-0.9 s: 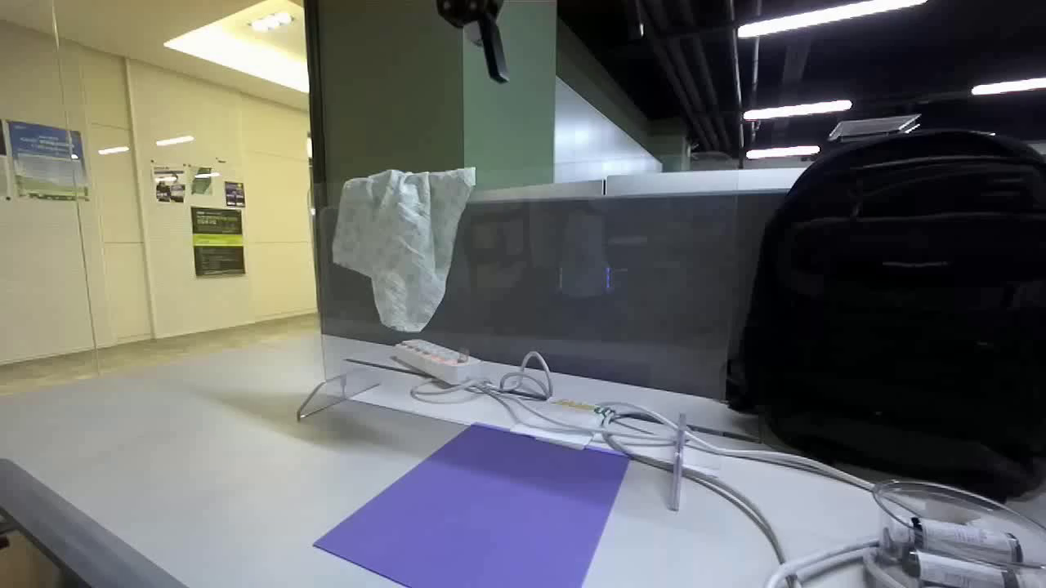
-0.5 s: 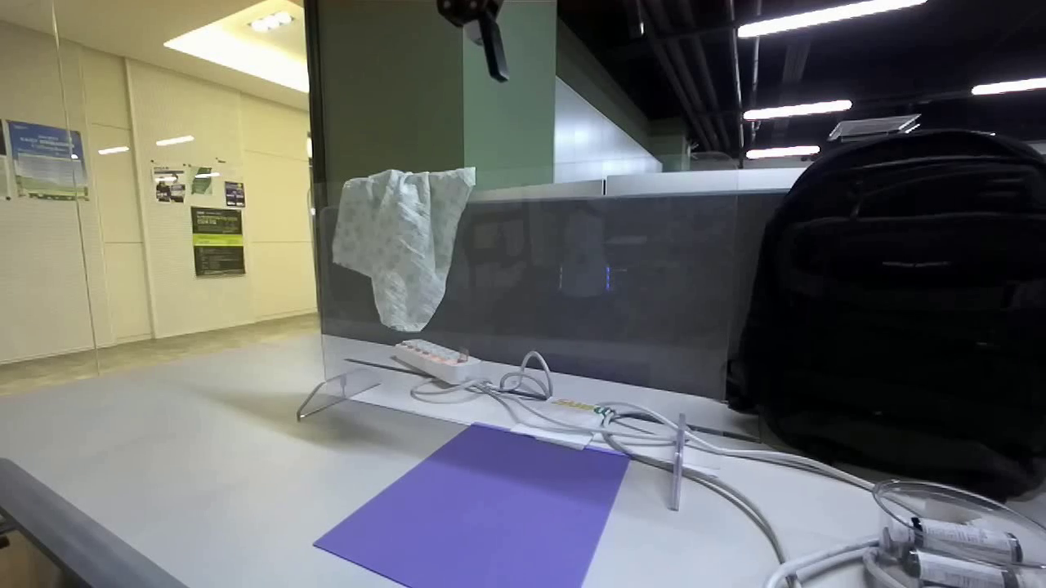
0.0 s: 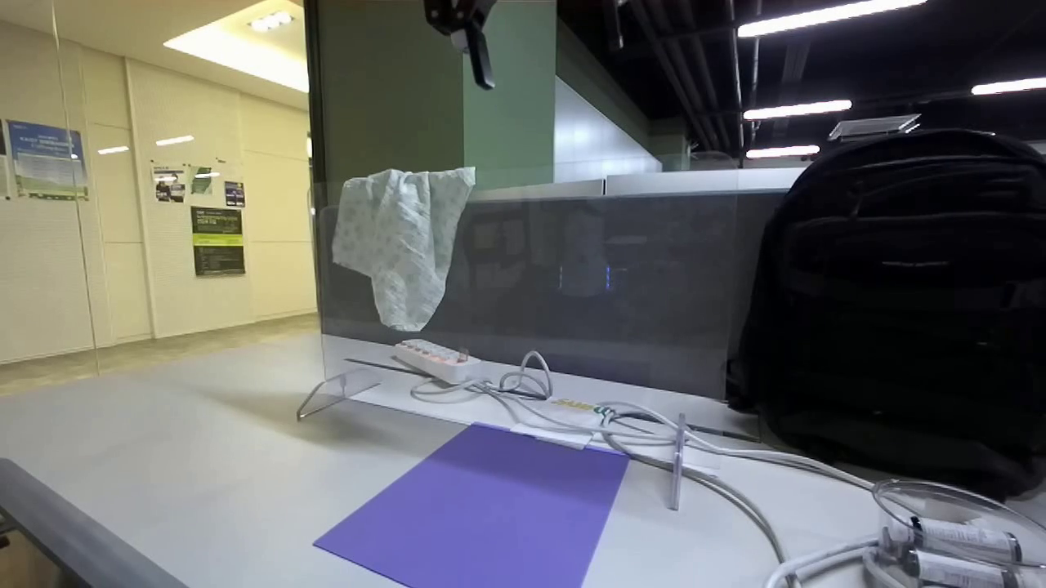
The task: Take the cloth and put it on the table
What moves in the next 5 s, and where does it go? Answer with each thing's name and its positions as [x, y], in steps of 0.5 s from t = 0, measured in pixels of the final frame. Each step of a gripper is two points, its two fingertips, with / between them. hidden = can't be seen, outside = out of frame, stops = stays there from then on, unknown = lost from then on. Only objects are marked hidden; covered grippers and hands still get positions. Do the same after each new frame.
pale patterned cloth: [404, 242] [404, 242] [404, 242] [404, 242] [404, 242] [404, 242] [404, 242] [403, 245] [403, 268] [402, 368] [397, 480]
black two-finger gripper: [487, 87]/[618, 47] [442, 143]/[534, 116] [415, 177]/[492, 159] [397, 199]/[469, 190] [385, 216]/[450, 213] [390, 220]/[441, 216] [395, 223]/[432, 219] [398, 231]/[417, 229] [397, 254]/[402, 252] [391, 304]/[400, 304] [382, 332]/[413, 336]

